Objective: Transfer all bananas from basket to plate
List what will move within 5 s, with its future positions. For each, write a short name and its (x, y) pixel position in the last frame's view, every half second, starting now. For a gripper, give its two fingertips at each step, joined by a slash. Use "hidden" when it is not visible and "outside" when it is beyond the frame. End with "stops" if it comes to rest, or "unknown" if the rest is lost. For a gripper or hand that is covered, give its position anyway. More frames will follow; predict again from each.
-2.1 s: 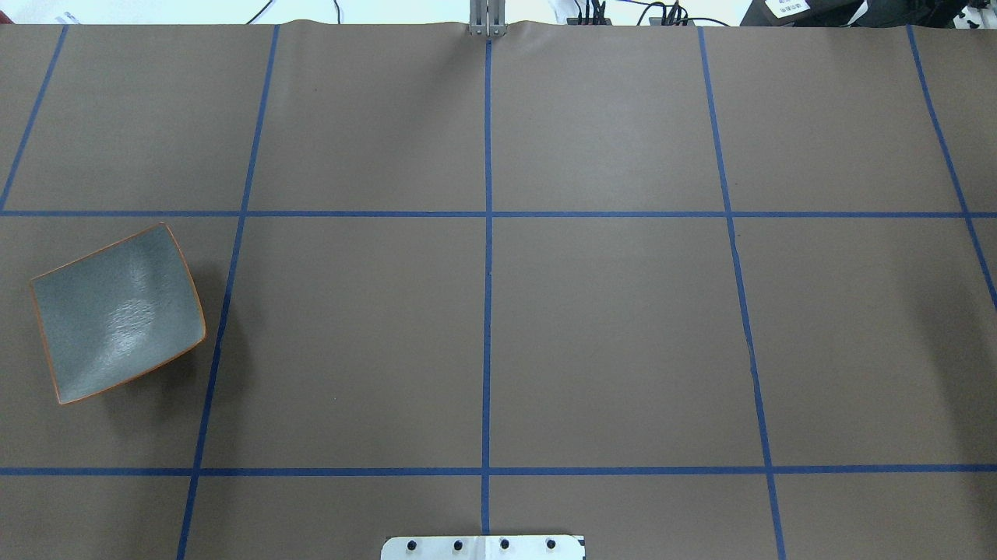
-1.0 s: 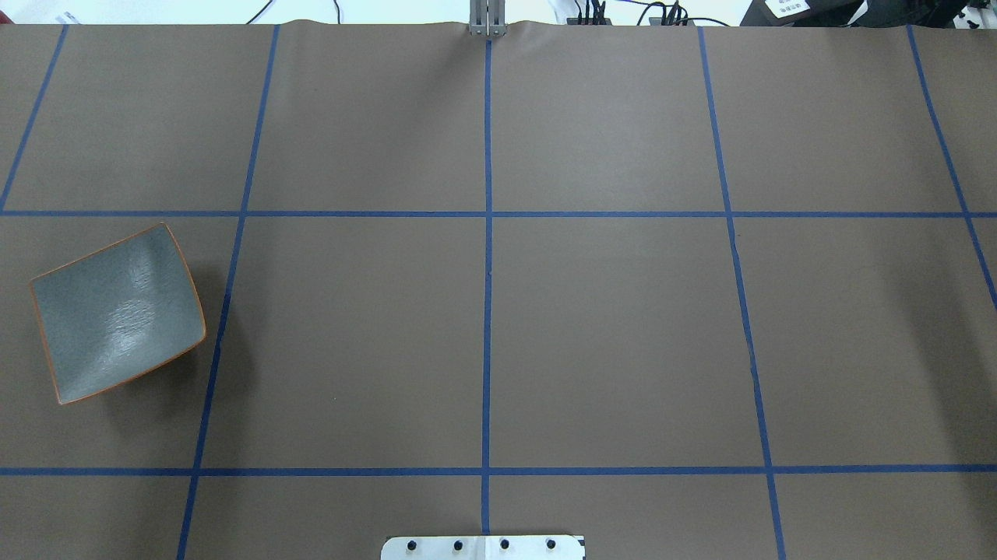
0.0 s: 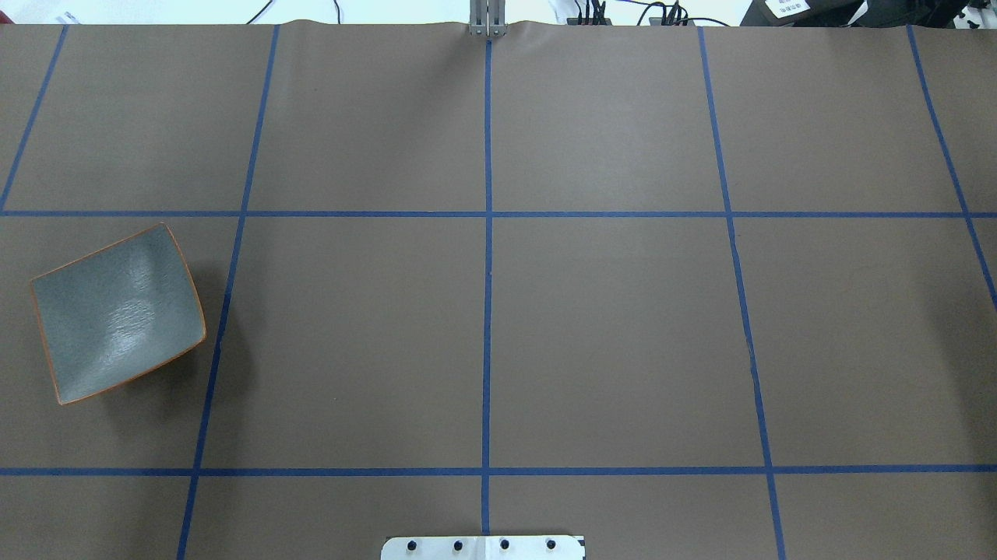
yellow banana: hidden hidden hidden hidden hidden hidden hidden hidden (986, 115) (921, 85) (766, 95)
robot's left gripper: outside outside outside outside outside outside outside outside outside (23, 91)/(69, 101) (181, 115)/(230, 97)
robot's right gripper: outside outside outside outside outside outside outside outside outside (934, 84)/(955, 69) (750, 95)/(775, 84)

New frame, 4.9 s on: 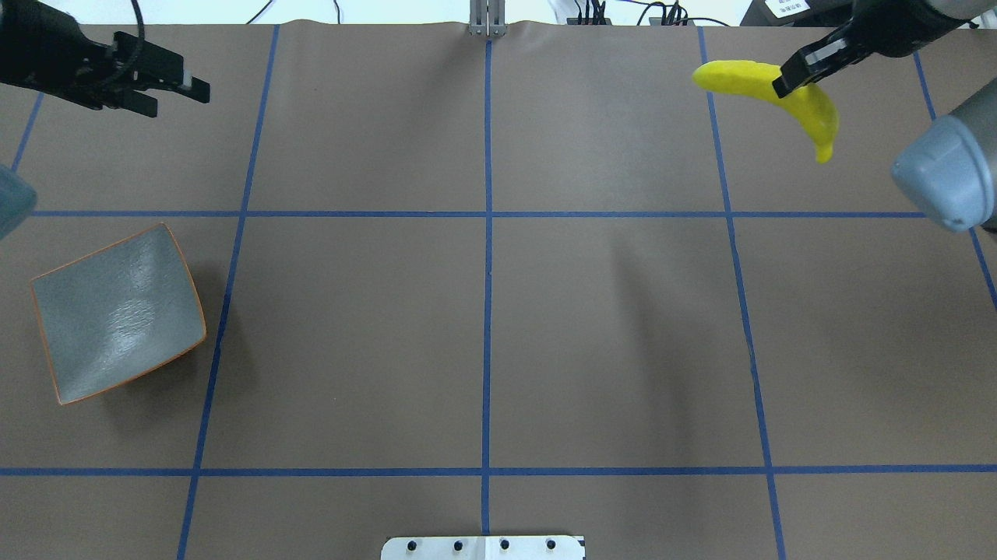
yellow banana: (782, 92) (634, 122) (537, 143) (496, 148) (467, 156) (454, 157) (447, 157) (440, 157) (435, 152) (410, 157) (296, 215)
robot's left gripper: (165, 111)/(214, 97) (278, 157)/(327, 119) (347, 181)/(394, 130) (381, 180)/(427, 122) (395, 165)/(437, 101) (401, 175)/(444, 113) (405, 185)/(449, 124) (427, 171)/(448, 142) (428, 165)/(447, 139) (390, 144)/(408, 117) (262, 210)/(280, 189)
robot's right gripper: (768, 92)/(792, 81) (619, 128)/(646, 113) (529, 158)/(555, 140) (502, 174)/(529, 155) (479, 186)/(505, 166) (465, 189)/(491, 168) (457, 184)/(484, 163) (447, 183)/(475, 163) (430, 190)/(473, 161) (446, 181)/(518, 147) (593, 129)/(658, 109)

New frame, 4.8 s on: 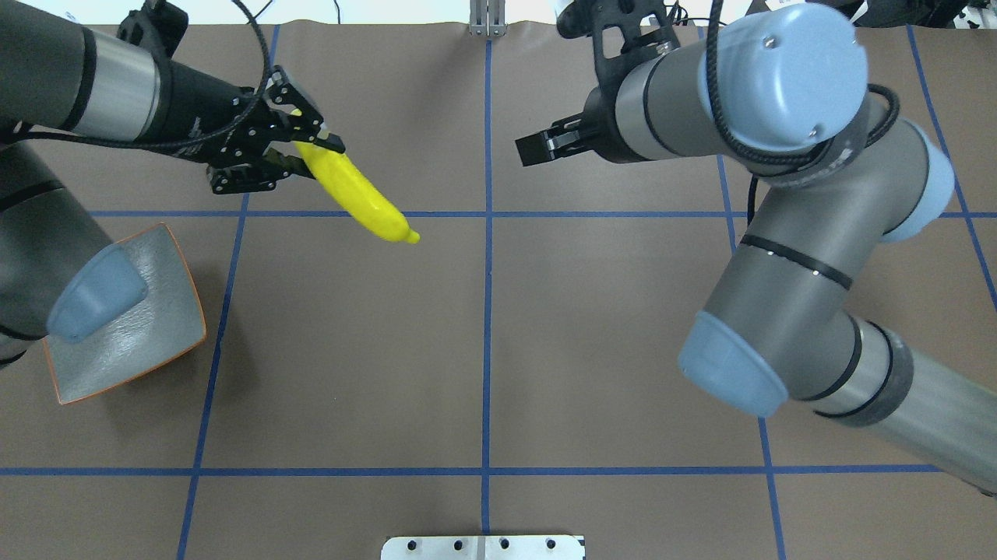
yellow banana: (347, 185) (214, 264) (120, 284) (95, 289) (91, 292) (99, 272) (124, 302) stops
robot's left gripper: (317, 173)/(335, 149) (190, 250)/(208, 232) (95, 268)/(113, 252) (74, 272)/(92, 259) (73, 276)/(90, 264) (67, 279)/(91, 261) (57, 278)/(95, 251) (67, 260)/(104, 233) (67, 258)/(103, 232) (62, 261)/(98, 237) (61, 262)/(97, 238)
robot's right gripper: (533, 147)/(601, 123) (679, 124)/(739, 103) (794, 119)/(848, 90) (849, 116)/(901, 84) (851, 115)/(903, 83) (849, 113)/(901, 80) (853, 115)/(904, 83) (961, 148)/outside outside outside outside

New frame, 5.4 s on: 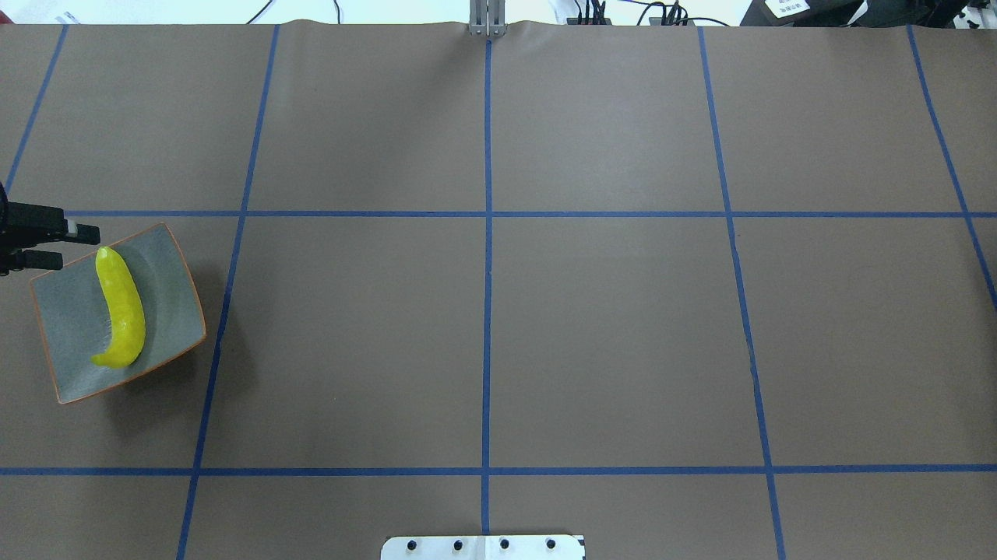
robot's left gripper: (62, 261)/(97, 238) (61, 261)/(96, 238) (61, 262)/(96, 239) (62, 262)/(97, 238) (61, 256)/(96, 233) (61, 256)/(96, 233) (60, 256)/(96, 233) (61, 256)/(96, 232) (82, 238)/(116, 215) (167, 182)/(199, 162) (266, 169)/(298, 149)
robot's right gripper: outside outside outside outside outside outside outside outside outside outside (869, 86)/(893, 93)

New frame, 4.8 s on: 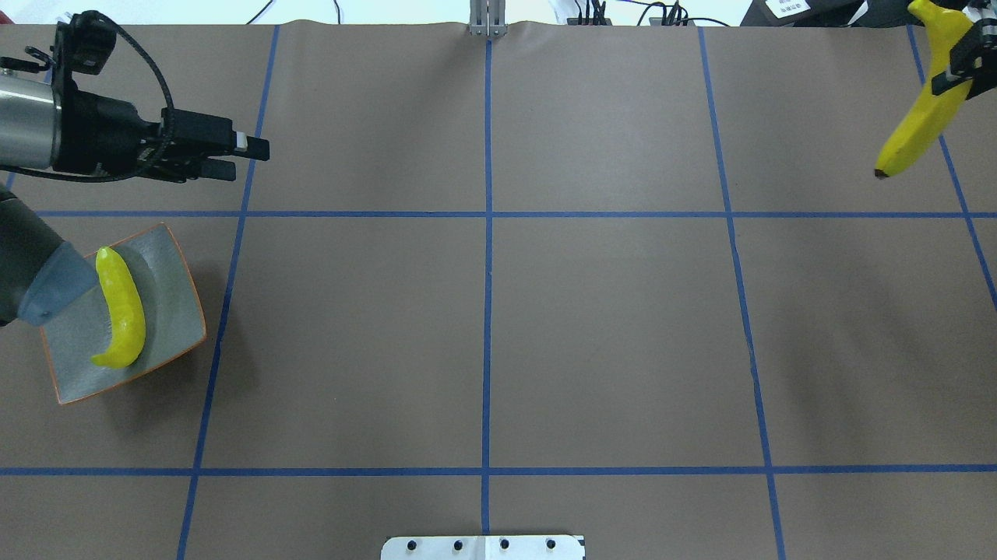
yellow banana with dark tip: (938, 90) (748, 96) (623, 149) (515, 204) (464, 222) (453, 222) (405, 228) (346, 235) (230, 253) (134, 281) (139, 302)
robot's left gripper: (234, 171)/(265, 152) (326, 182)/(360, 163) (395, 220)/(432, 207) (410, 243)/(447, 232) (418, 268)/(457, 259) (425, 274)/(455, 267) (426, 277)/(443, 274) (363, 284)/(378, 279) (222, 304)/(237, 297) (132, 330)/(149, 319) (120, 328)/(147, 311)
robot's right gripper: (934, 88)/(959, 92) (739, 94)/(762, 106) (594, 142)/(618, 154) (510, 204)/(535, 213) (457, 223)/(483, 232) (448, 222)/(475, 231) (437, 201)/(490, 219) (501, 155)/(561, 181) (642, 136)/(696, 158) (757, 152)/(811, 159) (830, 159)/(886, 160)

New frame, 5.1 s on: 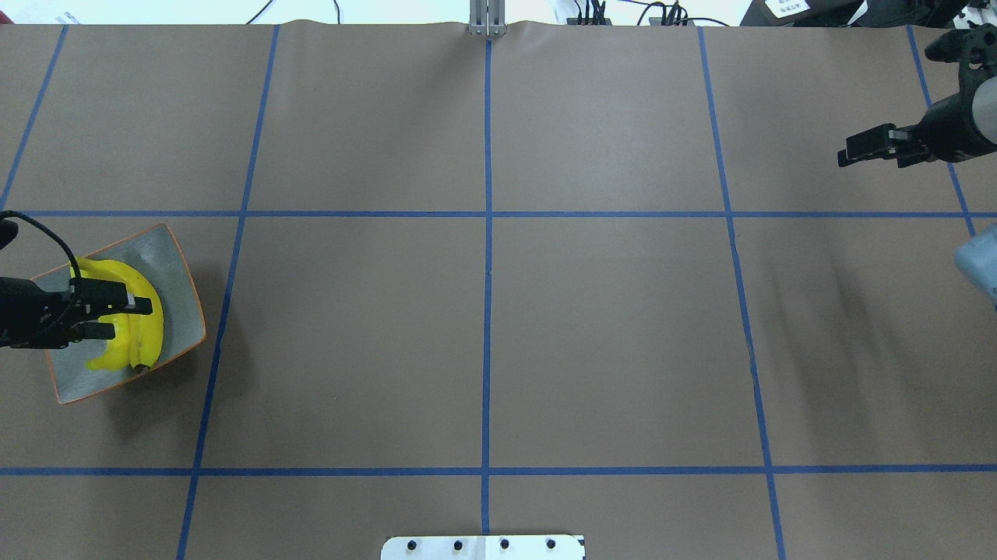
yellow banana with dark tip: hidden hidden hidden hidden hidden hidden hidden hidden hidden (618, 188) (572, 193)
robot's left gripper: (116, 330)/(149, 308) (118, 312)/(155, 286) (128, 298)/(163, 271) (137, 290)/(172, 264) (141, 288)/(175, 262) (140, 286)/(174, 261) (140, 287)/(174, 262) (154, 279)/(188, 255) (176, 266)/(210, 242) (222, 241)/(255, 217) (288, 210)/(320, 186)
robot's right gripper: (841, 160)/(897, 161) (950, 182)/outside outside outside outside outside outside outside (922, 156)/(948, 157) (681, 160)/(705, 168) (515, 173)/(537, 190)

